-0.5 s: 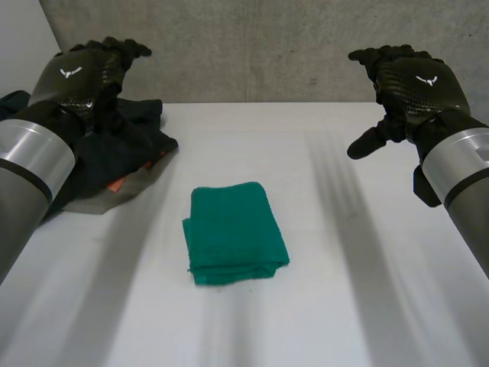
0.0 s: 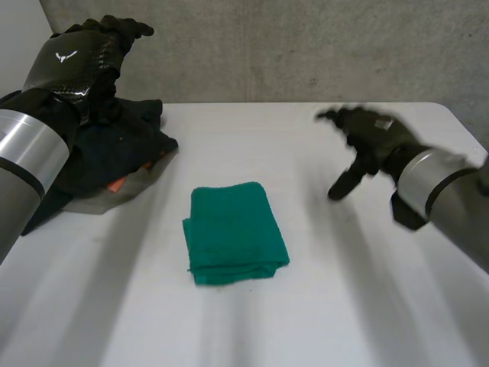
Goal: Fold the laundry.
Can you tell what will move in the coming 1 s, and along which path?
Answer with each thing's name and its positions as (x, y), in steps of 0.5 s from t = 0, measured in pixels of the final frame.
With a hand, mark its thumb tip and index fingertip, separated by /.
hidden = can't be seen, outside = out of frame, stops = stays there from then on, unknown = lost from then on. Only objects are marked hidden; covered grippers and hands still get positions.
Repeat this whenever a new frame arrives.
left black robot hand: (131, 124)/(152, 31) (206, 173)/(241, 66) (213, 180)/(251, 73)
right black robot hand: (332, 196)/(316, 117) (273, 283)/(266, 213) (261, 272)/(254, 206)

